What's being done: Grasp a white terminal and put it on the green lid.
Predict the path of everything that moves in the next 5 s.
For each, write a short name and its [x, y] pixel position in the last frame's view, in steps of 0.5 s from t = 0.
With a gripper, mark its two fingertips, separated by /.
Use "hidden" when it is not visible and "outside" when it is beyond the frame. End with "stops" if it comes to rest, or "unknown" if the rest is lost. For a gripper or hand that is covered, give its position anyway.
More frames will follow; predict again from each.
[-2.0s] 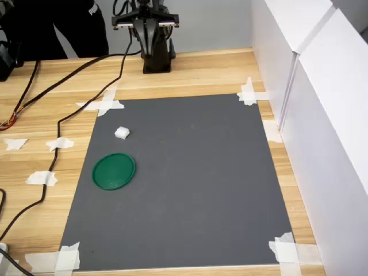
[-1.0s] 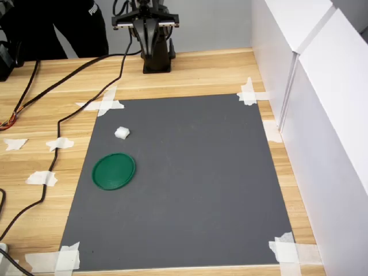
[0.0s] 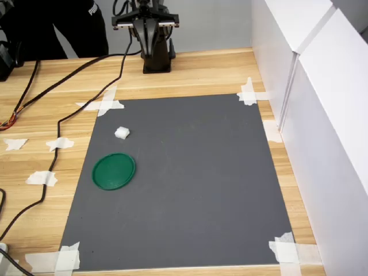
gripper: [149, 59]/[149, 59] [149, 59]/[149, 59] [149, 59]/[149, 59] [147, 60]/[147, 60] [138, 78]/[138, 78] [133, 77]/[131, 78] [130, 80]/[106, 93] [127, 80]/[98, 94] [129, 94]/[103, 110] [130, 112]/[107, 127] [132, 120]/[110, 136]

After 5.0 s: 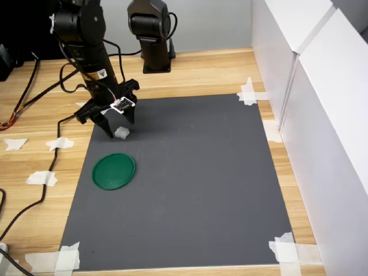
white terminal block: [122, 133] [118, 131] [115, 129] [112, 127] [109, 143] [106, 159] [110, 165] stops
gripper: [132, 120]/[110, 136] [133, 123]/[111, 140] [131, 126]/[116, 137] [116, 123]/[105, 130] [106, 140]/[92, 147] [111, 153]/[98, 161] [119, 155]/[99, 167] [120, 132]/[94, 142] [124, 81]/[124, 81] [106, 67]/[106, 67] [118, 70]/[118, 70]

